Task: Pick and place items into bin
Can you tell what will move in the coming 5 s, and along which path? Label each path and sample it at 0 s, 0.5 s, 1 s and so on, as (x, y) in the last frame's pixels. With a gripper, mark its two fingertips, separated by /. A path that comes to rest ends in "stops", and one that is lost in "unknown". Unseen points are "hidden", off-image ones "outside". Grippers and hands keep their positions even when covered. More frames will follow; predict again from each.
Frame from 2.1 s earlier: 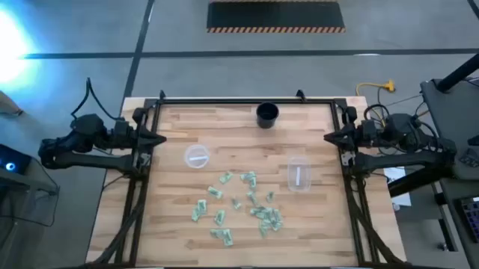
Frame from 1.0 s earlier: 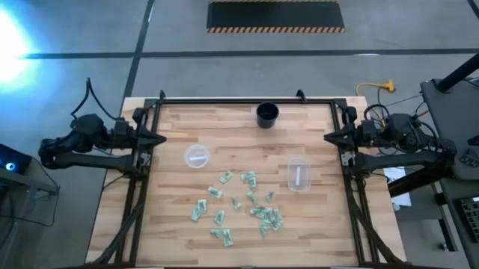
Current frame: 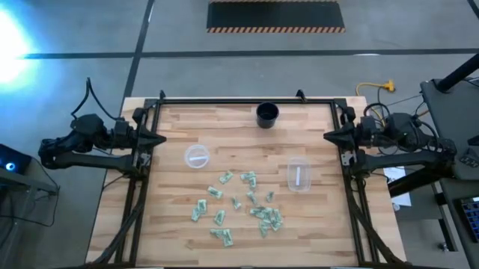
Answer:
robot's left gripper: (175, 140)/(175, 140) (170, 133)/(170, 133) (178, 121)/(178, 121) (209, 141)/(209, 141) (217, 183)/(217, 183) (206, 195)/(206, 197) (201, 203)/(202, 211) (192, 201)/(195, 208) (209, 186)/(209, 194) (215, 182)/(213, 190) (215, 187)/(213, 195)
robot's right gripper: (323, 137)/(322, 136) (316, 134)/(316, 134) (306, 154)/(306, 153) (305, 160)/(305, 159) (291, 161)/(291, 161) (282, 163)/(282, 163) (277, 174)/(276, 170) (280, 172)/(279, 168) stops

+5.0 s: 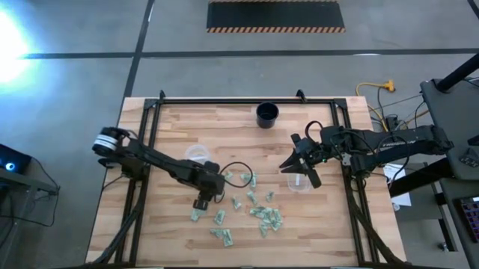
robot's left gripper: (215, 188)/(213, 195) (214, 190)/(213, 194) (217, 186)/(217, 186) (205, 161)/(205, 162) (193, 154)/(193, 155) (193, 151)/(194, 154) (195, 149)/(197, 154) (201, 156)/(203, 160) (201, 155)/(204, 159) (206, 156)/(208, 161) (207, 157)/(209, 162)
robot's right gripper: (281, 171)/(280, 168) (281, 171)/(280, 168) (281, 171)/(280, 168) (281, 171)/(280, 168) (281, 170)/(280, 167) (280, 168)/(279, 166) (276, 183)/(276, 180) (265, 184)/(263, 179) (258, 185)/(254, 178) stops

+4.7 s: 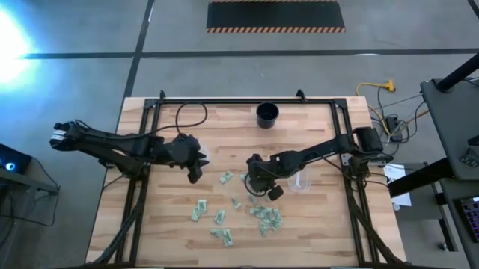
robot's left gripper: (206, 156)/(208, 161) (208, 158)/(210, 162) (209, 158)/(211, 162) (209, 158)/(212, 162) (210, 158)/(212, 162) (210, 158)/(212, 162) (212, 158)/(214, 162) (214, 156)/(216, 161) (214, 151)/(216, 156) (214, 151)/(216, 156) (216, 165)/(217, 170)
robot's right gripper: (257, 185)/(254, 179) (257, 185)/(254, 180) (257, 184)/(253, 179) (255, 188)/(251, 183) (253, 189)/(249, 184) (252, 183)/(252, 182) (255, 177)/(255, 177) (285, 168)/(285, 168) (296, 168)/(296, 168) (299, 172)/(300, 170) (295, 173)/(296, 168)

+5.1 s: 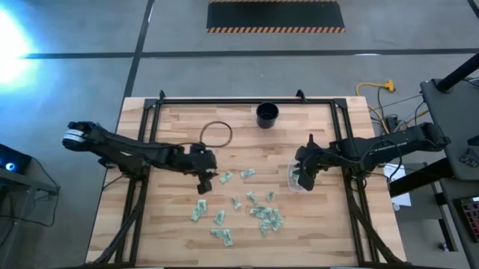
robot's left gripper: (217, 168)/(218, 173) (225, 173)/(226, 178) (226, 168)/(228, 172) (227, 169)/(228, 173) (226, 170)/(228, 174) (228, 171)/(229, 175) (228, 172)/(229, 175) (231, 171)/(231, 171) (228, 161)/(228, 161) (201, 149)/(201, 149) (195, 151)/(195, 151)
robot's right gripper: (293, 172)/(294, 168) (291, 172)/(292, 168) (289, 173)/(289, 169) (288, 173)/(289, 170) (288, 173)/(289, 170) (288, 172)/(288, 170) (287, 172)/(287, 169) (287, 172)/(287, 169) (286, 172)/(286, 169) (282, 171)/(282, 169) (280, 171)/(280, 169)

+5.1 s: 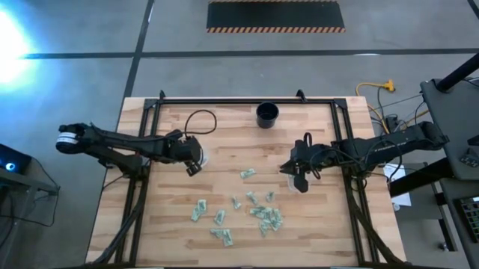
robot's left gripper: (195, 151)/(195, 151) (196, 145)/(199, 149) (202, 147)/(204, 151) (204, 150)/(206, 154) (205, 152)/(207, 156) (205, 152)/(207, 156) (206, 152)/(208, 156) (206, 152)/(208, 156) (207, 151)/(208, 155) (208, 150)/(210, 154) (211, 150)/(213, 154)
robot's right gripper: (280, 171)/(280, 169) (277, 172)/(277, 169) (261, 175)/(261, 170) (247, 178)/(246, 171) (244, 179)/(243, 172) (246, 178)/(246, 171) (247, 175)/(247, 172) (248, 171)/(248, 171) (263, 166)/(263, 166) (291, 169)/(291, 169) (298, 173)/(298, 173)

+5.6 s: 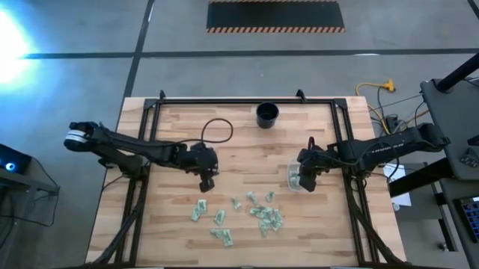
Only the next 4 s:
robot's left gripper: (218, 169)/(219, 173) (203, 189)/(203, 194) (194, 203)/(194, 208) (196, 212)/(197, 216) (195, 214)/(197, 218) (189, 210)/(189, 214) (185, 193)/(186, 198) (190, 191)/(190, 196) (190, 189)/(190, 194)
robot's right gripper: (298, 175)/(300, 171) (298, 180)/(299, 176) (296, 182)/(296, 178) (295, 181)/(296, 178) (296, 183)/(296, 180) (296, 183)/(296, 180) (293, 182)/(293, 179) stops

